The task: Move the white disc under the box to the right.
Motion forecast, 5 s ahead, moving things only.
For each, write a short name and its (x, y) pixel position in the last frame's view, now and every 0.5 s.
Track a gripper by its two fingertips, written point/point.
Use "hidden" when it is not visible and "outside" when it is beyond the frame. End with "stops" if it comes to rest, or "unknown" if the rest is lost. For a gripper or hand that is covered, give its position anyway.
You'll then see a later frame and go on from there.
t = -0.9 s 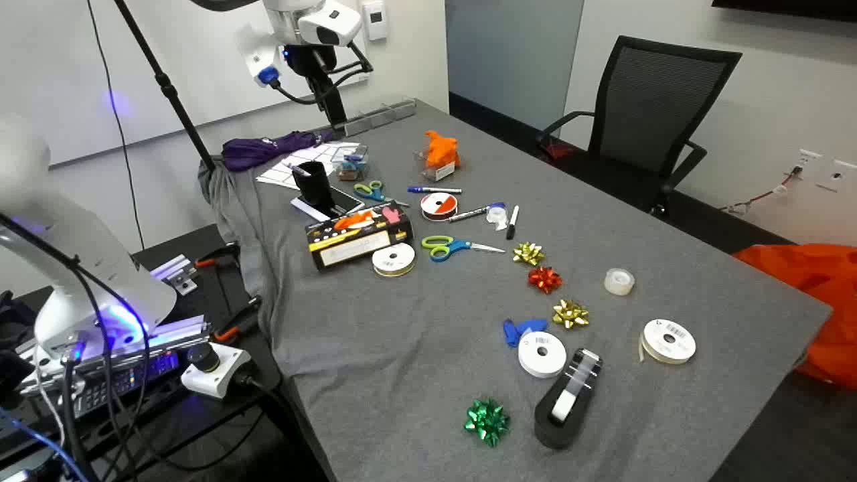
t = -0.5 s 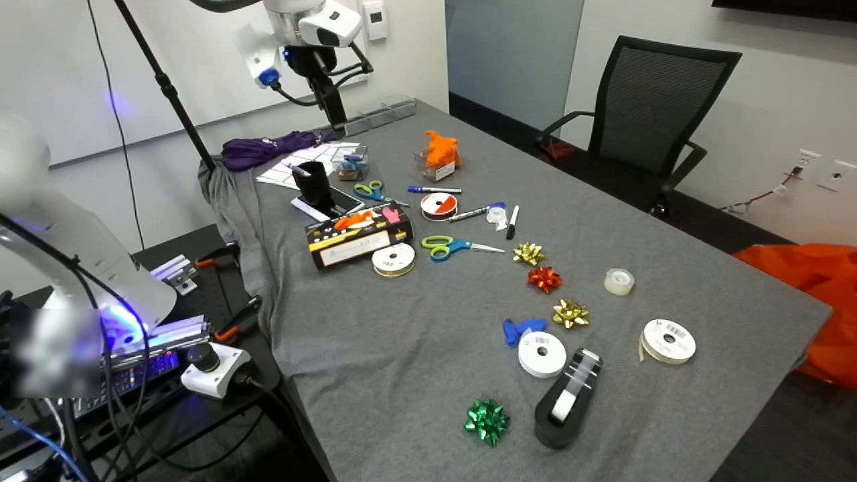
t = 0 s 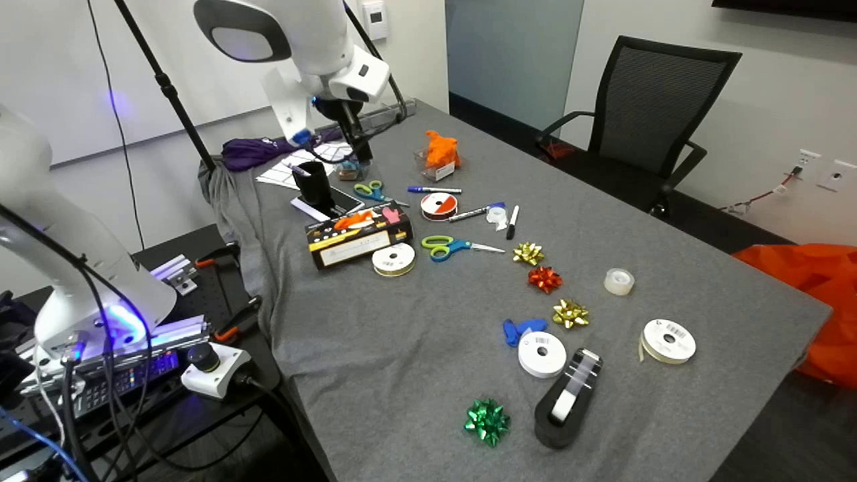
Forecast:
gripper: (365, 164)/(348, 133) (384, 219)/(374, 185) (403, 252)/(395, 220) (409, 260)/(400, 228) (410, 273)/(402, 240) (405, 288)/(395, 256) (406, 281)/(394, 250) (406, 279)/(395, 247) (404, 278)/(394, 247) (403, 270)/(399, 257) (402, 266)/(401, 265)

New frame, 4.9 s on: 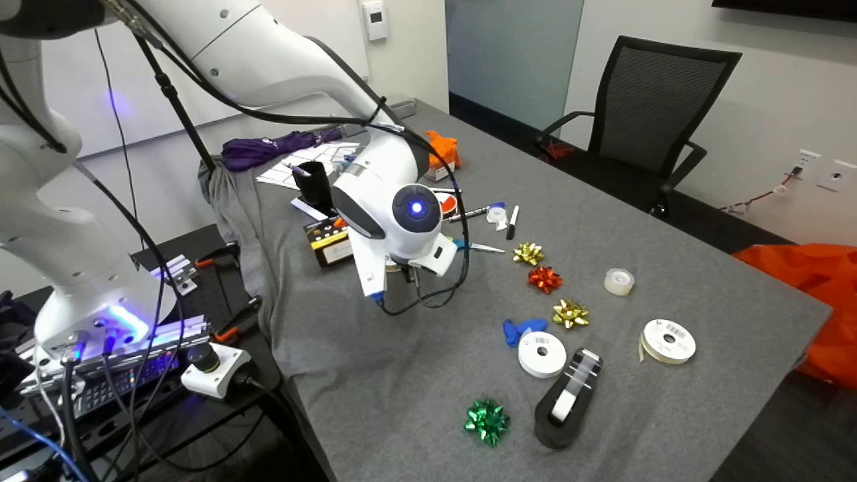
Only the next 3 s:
white ribbon spool with gold ribbon: (394, 257) (395, 261) (400, 256) (405, 250) (417, 268) (434, 312) (438, 324)
gripper: (402, 266)/(402, 264) (396, 267)/(396, 266) (397, 266)/(397, 265) (406, 254)/(405, 254) (425, 267)/(424, 266) (446, 319)/(444, 314) (457, 346)/(445, 319)

